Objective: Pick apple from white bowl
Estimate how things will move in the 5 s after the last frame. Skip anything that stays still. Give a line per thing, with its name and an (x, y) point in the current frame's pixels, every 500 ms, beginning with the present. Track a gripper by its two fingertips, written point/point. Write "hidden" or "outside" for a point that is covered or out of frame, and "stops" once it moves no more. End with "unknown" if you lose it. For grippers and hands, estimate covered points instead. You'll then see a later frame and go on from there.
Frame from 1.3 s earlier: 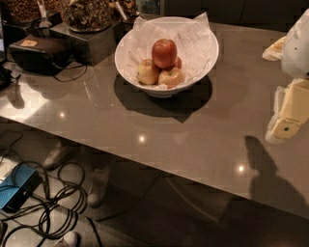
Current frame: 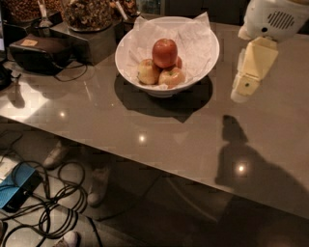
robot gripper: (239, 100)/(236, 86) (217, 81)/(215, 68) (196, 61)/(195, 50) (187, 59)/(187, 48) (179, 57)/(180, 46) (174, 57)/(174, 47) (171, 57)/(172, 47) (167, 59)/(168, 49) (164, 62)/(165, 50) (161, 65)/(162, 52) (161, 66)/(162, 54)

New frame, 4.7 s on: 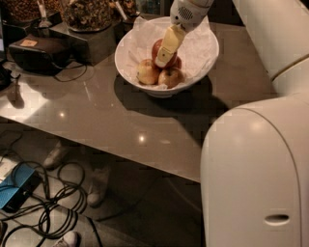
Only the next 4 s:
red apple: (164, 53) (164, 53) (164, 53) (164, 53) (164, 53) (164, 50) (164, 45) (164, 39) (161, 32)
robot gripper: (159, 66)/(161, 53) (161, 67)/(162, 54) (161, 68)/(163, 55) (159, 70)/(161, 56) (159, 69)/(161, 57) (161, 66)/(162, 56) (162, 61)/(163, 51) (162, 57)/(163, 46) (160, 55)/(161, 41)

